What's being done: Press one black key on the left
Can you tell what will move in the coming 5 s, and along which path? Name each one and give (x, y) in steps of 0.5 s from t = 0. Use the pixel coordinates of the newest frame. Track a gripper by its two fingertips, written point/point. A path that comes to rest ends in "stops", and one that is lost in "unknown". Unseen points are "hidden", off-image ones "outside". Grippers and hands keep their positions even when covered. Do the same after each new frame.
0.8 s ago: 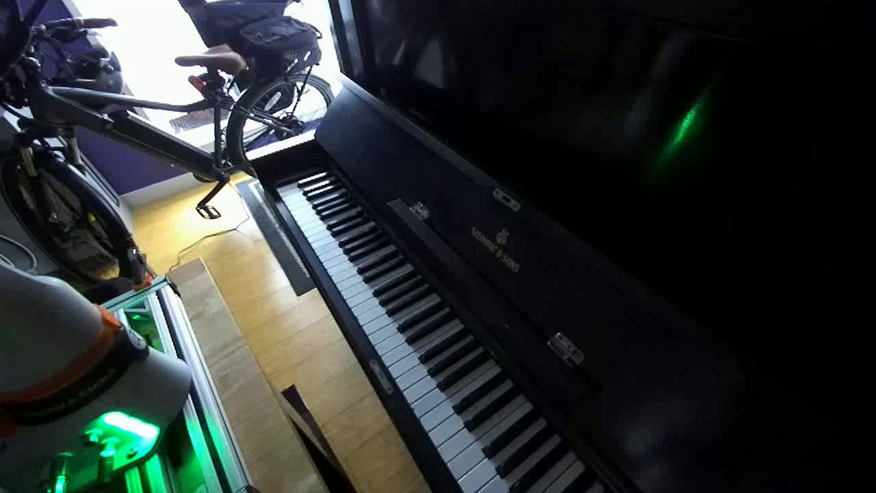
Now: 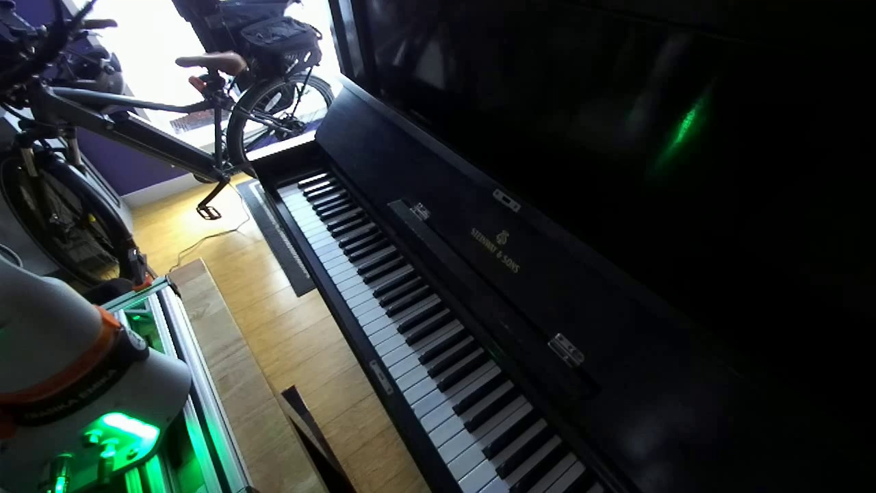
gripper: (233, 51)/(219, 53) (244, 79)/(214, 80) (248, 82)/(216, 82) (247, 95)/(218, 92) (262, 130)/(237, 123) (261, 125)/(235, 118) (281, 149)/(258, 140) (295, 168)/(286, 164) (305, 173)/(305, 172) (312, 179)/(312, 179) (315, 186)/(315, 185)

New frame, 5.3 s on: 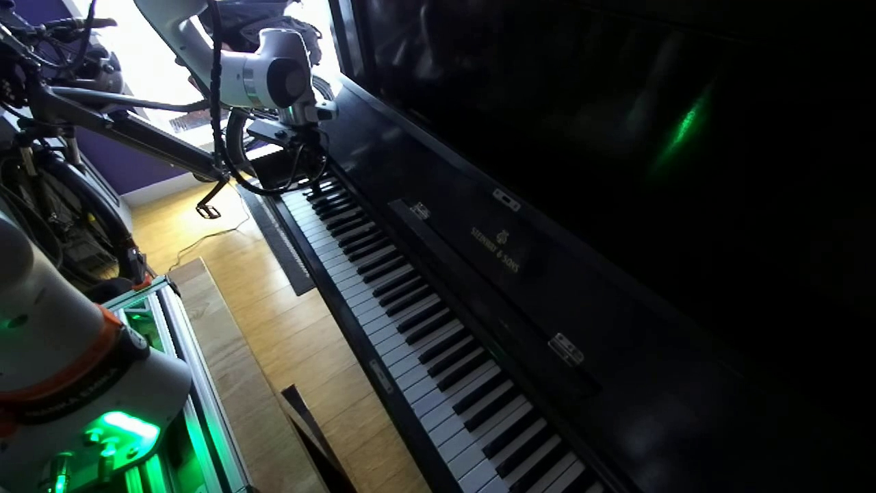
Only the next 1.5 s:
gripper: (315, 188)/(315, 188) (316, 188)/(315, 188) (317, 182)/(316, 181) (316, 162)/(301, 158)

